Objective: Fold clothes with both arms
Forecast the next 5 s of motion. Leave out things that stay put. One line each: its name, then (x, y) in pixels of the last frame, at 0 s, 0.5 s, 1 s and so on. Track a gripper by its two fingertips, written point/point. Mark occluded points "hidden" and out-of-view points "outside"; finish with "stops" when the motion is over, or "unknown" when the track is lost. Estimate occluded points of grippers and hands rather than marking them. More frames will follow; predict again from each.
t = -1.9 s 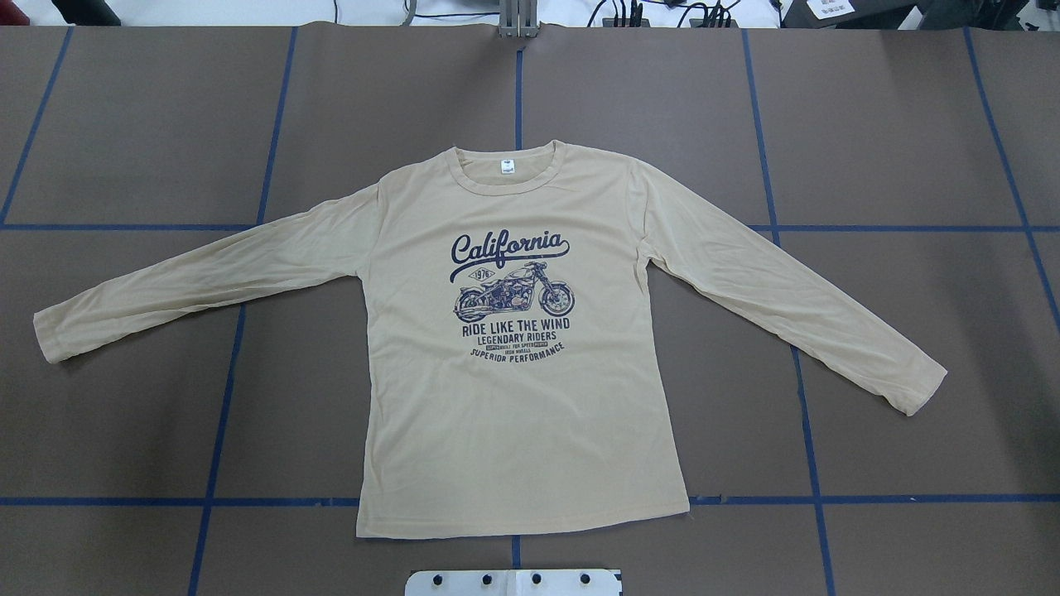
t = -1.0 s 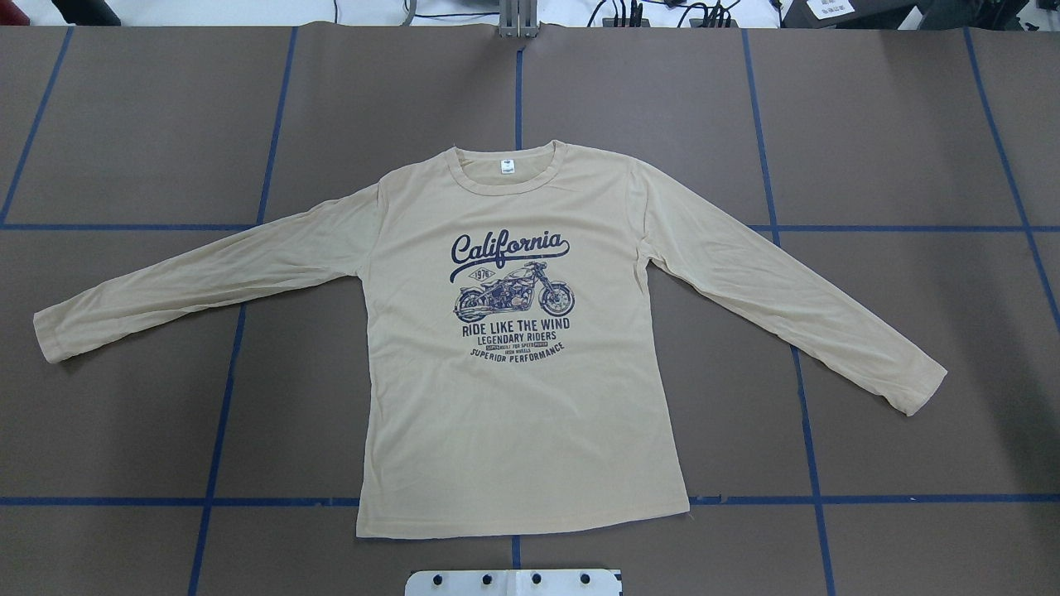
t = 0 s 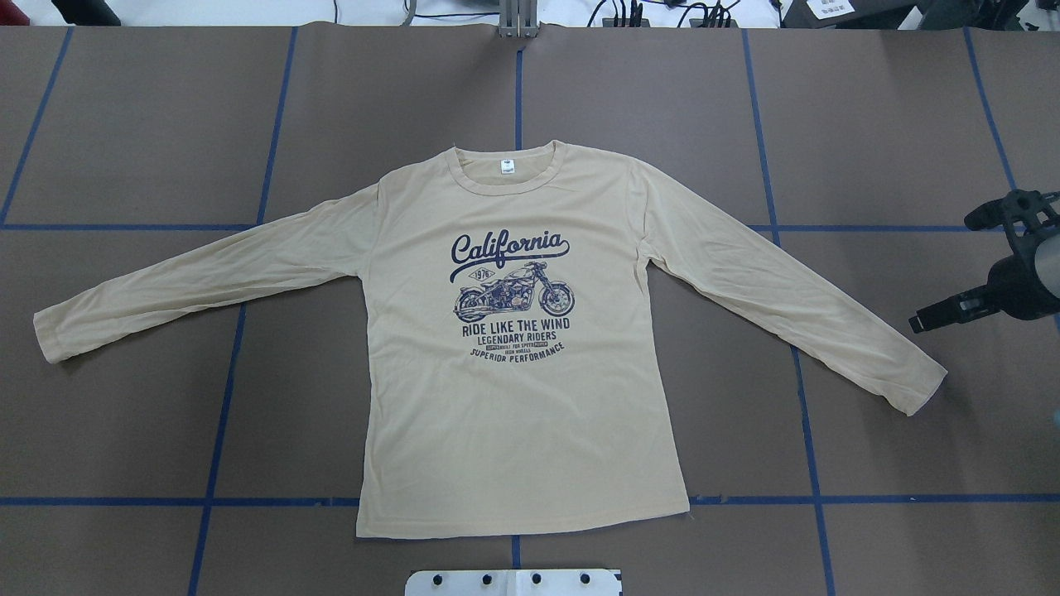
robot's right gripper: (917, 325)/(970, 310) (935, 368)/(991, 354) (909, 372)/(964, 357) (904, 382)/(959, 366) (909, 387)/(960, 372) (909, 388)/(953, 376) (914, 390)/(939, 383) (917, 392)/(928, 389) (921, 377)/(923, 377) (864, 315)/(866, 315) (730, 231)/(732, 231)

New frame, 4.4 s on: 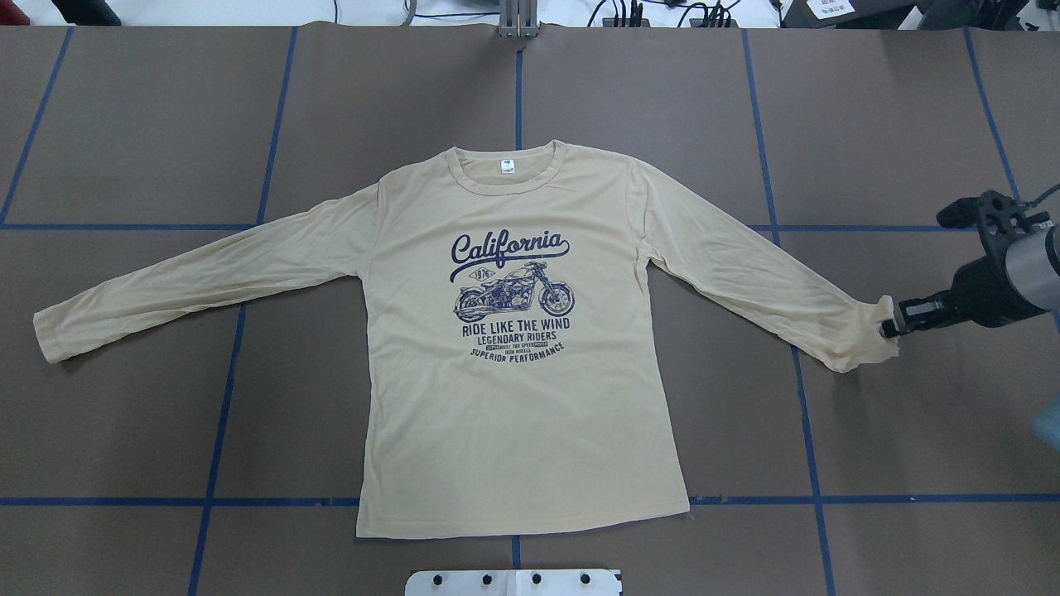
cream long-sleeve printed shirt: (502, 328) (491, 326) (483, 326) (477, 327) stops
robot's left gripper: outside outside outside outside outside outside outside outside (1, 183)/(66, 177) (10, 246)/(77, 243) outside/(42, 284)
robot's right gripper: (883, 329)/(885, 329) (745, 241)/(747, 242) (645, 171)/(647, 171) (518, 122)/(520, 122) (442, 139)/(444, 139) (427, 192)/(428, 192) (400, 194)/(420, 196) (357, 172)/(421, 189) (406, 179)/(477, 197) (570, 205)/(644, 208) (661, 224)/(740, 219)

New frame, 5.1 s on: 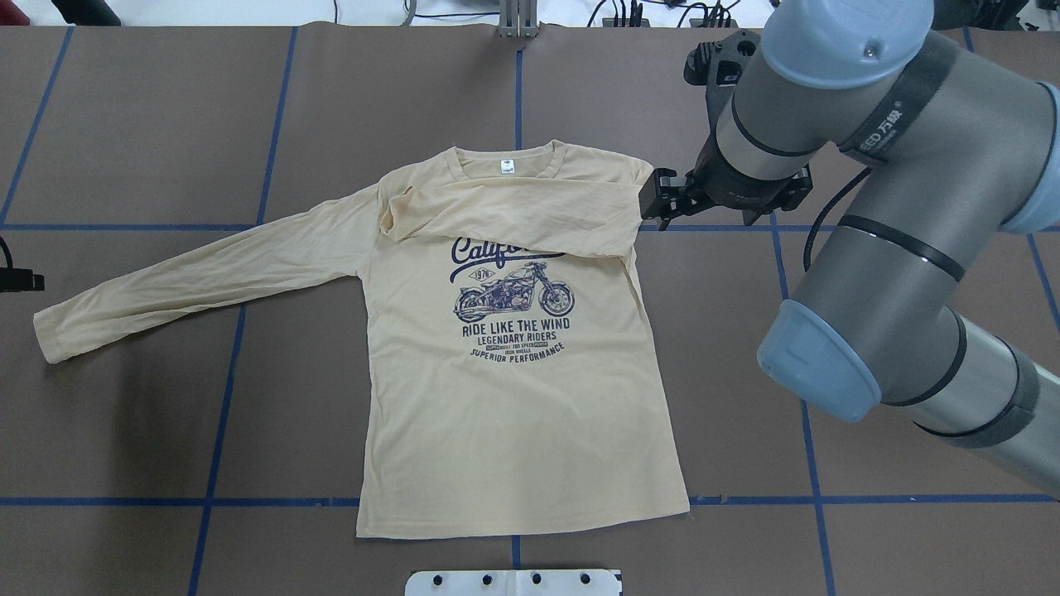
cream long-sleeve printed shirt: (474, 331) (474, 331) (474, 331) (474, 331) (474, 331) (474, 331) (474, 331) (474, 331) (474, 331) (484, 331) (501, 333)
robot's left gripper: outside/(41, 288) (19, 312)/(78, 313) (27, 319)/(84, 322) (19, 325)/(76, 327) (21, 328)/(72, 330) (38, 328)/(66, 329) (44, 327)/(65, 328) (56, 325)/(59, 325) (78, 314)/(79, 314) (143, 270)/(144, 269) (301, 142)/(301, 142)
robot's right gripper: (665, 226)/(743, 220) (666, 229)/(745, 224) (665, 230)/(744, 225) (664, 229)/(742, 225) (662, 229)/(741, 225) (663, 229)/(742, 225) (664, 229)/(743, 225) (665, 230)/(744, 225) (671, 232)/(750, 227) (714, 256)/(794, 251) (798, 309)/(879, 299)

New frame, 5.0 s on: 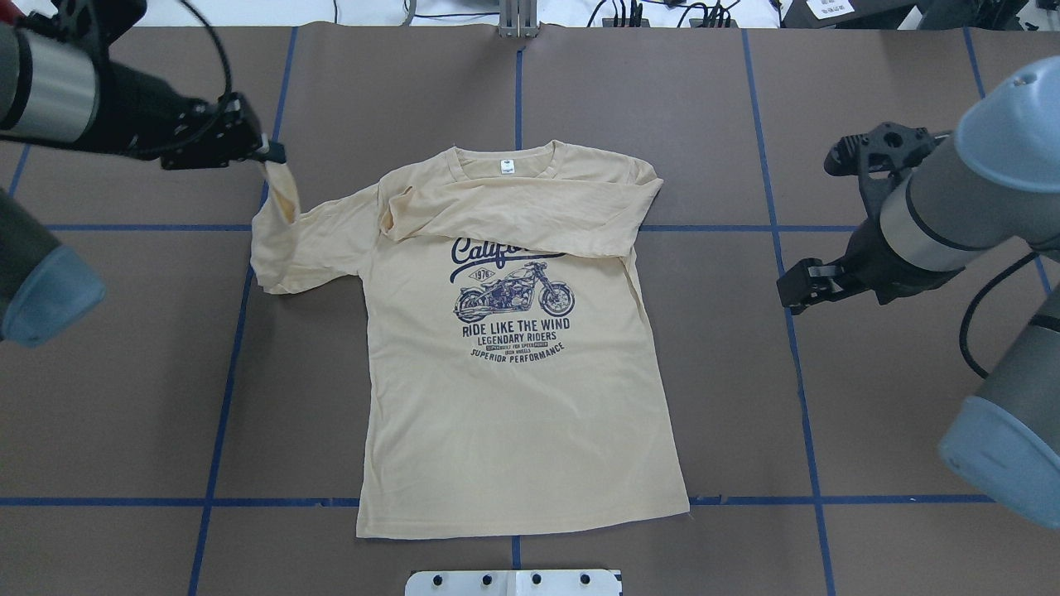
robot's left gripper: (293, 148)/(294, 148) (495, 69)/(496, 68) (618, 142)/(618, 141) (626, 176)/(635, 170) (596, 193)/(647, 156) (505, 212)/(560, 176) (404, 249)/(463, 218) stops
robot's right gripper: (795, 307)/(875, 297) (830, 331)/(912, 319) (830, 329)/(911, 318) (827, 324)/(909, 313) (821, 323)/(902, 313) (774, 318)/(853, 311) (676, 369)/(747, 368) (656, 445)/(724, 441) (650, 488)/(717, 483) (654, 509)/(714, 503) (661, 518)/(704, 513)

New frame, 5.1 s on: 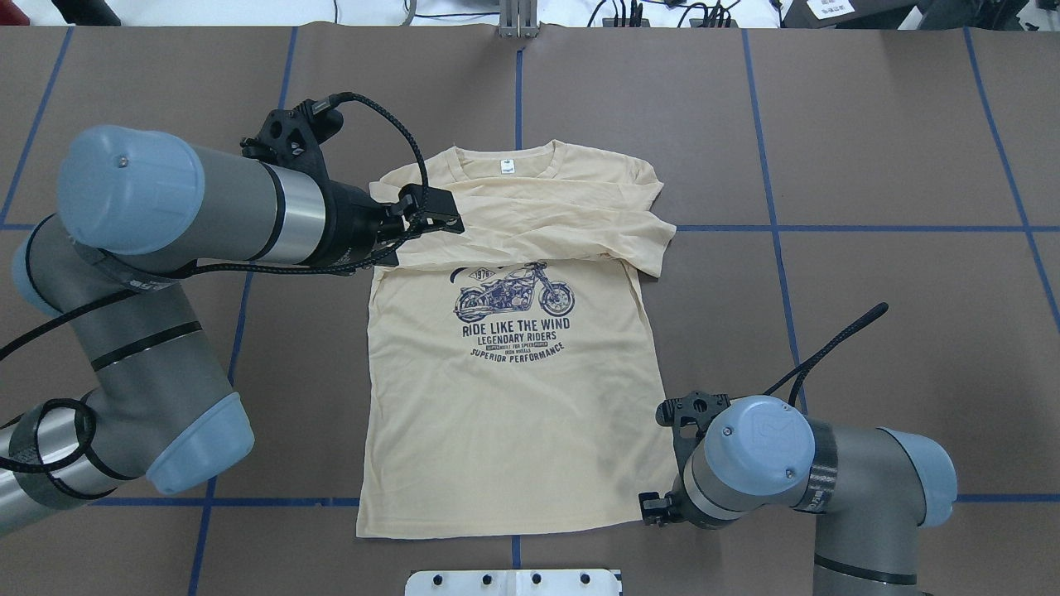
robot's left gripper: (399, 255)/(459, 225) (399, 255)/(459, 225) (401, 254)/(460, 225) (412, 301)/(472, 273) (406, 425)/(469, 401) (358, 482)/(421, 461) (341, 500)/(396, 482) (343, 529)/(399, 513) stops
robot's right gripper: (662, 519)/(705, 514) (672, 520)/(692, 517) (680, 519)/(681, 519) (672, 506)/(672, 506) (666, 496)/(667, 496) (665, 489)/(666, 489) (666, 482)/(666, 482) (667, 477)/(668, 477) (670, 471)/(671, 471) stops

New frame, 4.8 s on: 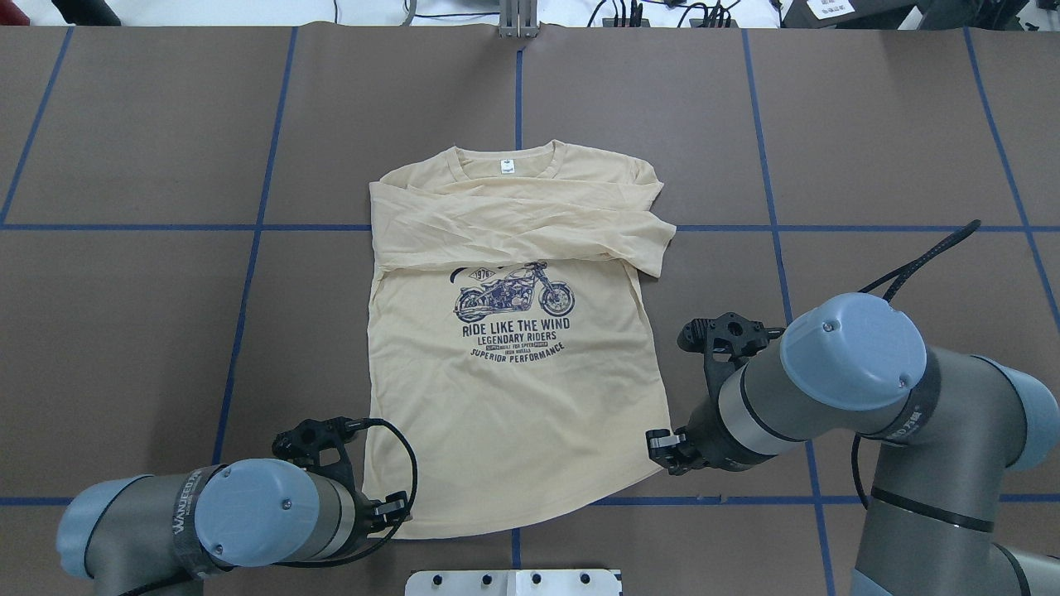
cream long-sleeve printed shirt: (517, 339) (517, 339) (517, 339) (517, 340) (518, 341) (519, 342) (524, 367) (526, 367) (527, 347) (527, 297) (526, 271)
robot's left gripper: (348, 531)/(396, 517) (348, 528)/(393, 515) (352, 526)/(388, 515) (367, 526)/(380, 522) (378, 520)/(379, 520) (365, 516)/(367, 516) (352, 548)/(353, 547) (358, 589)/(359, 589) (350, 458)/(351, 458) (322, 314)/(323, 314) (326, 210)/(327, 209)
robot's right gripper: (672, 467)/(672, 467) (674, 464)/(674, 464) (675, 462)/(675, 462) (676, 461)/(677, 461) (677, 459)/(677, 459) (684, 464)/(684, 464) (704, 540)/(704, 541) (698, 583)/(699, 583) (708, 450)/(709, 450) (728, 315)/(728, 316) (738, 217)/(738, 218)

